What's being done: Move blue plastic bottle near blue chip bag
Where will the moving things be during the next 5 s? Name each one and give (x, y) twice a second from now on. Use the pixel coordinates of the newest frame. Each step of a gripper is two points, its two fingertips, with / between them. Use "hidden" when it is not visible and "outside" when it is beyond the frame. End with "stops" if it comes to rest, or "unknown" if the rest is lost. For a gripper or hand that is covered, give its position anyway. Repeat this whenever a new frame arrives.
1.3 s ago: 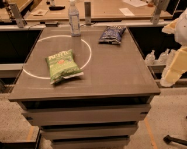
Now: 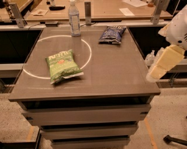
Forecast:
robot gripper with yellow fingers: (150, 79)/(160, 32) (133, 74)/(149, 35) (115, 73)/(130, 37) (103, 68)/(120, 36) (100, 60)/(120, 37) (98, 56)/(120, 40) (97, 53)/(121, 44) (90, 43)/(114, 50) (87, 37)/(108, 60) (84, 40)/(100, 69) (80, 42)/(93, 76)

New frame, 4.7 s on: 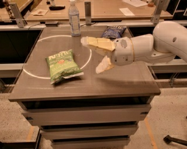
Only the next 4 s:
green chip bag: (63, 67) (63, 67) (63, 67) (60, 66) (53, 64) (45, 65) (44, 67) stops
robot gripper with yellow fingers: (83, 41)/(97, 72) (79, 41)/(90, 76) (75, 41)/(82, 76) (67, 37)/(75, 69) (55, 36)/(65, 66) (46, 45)/(56, 64) (48, 53)/(51, 58) (53, 49)/(60, 60) (58, 47)/(72, 68)

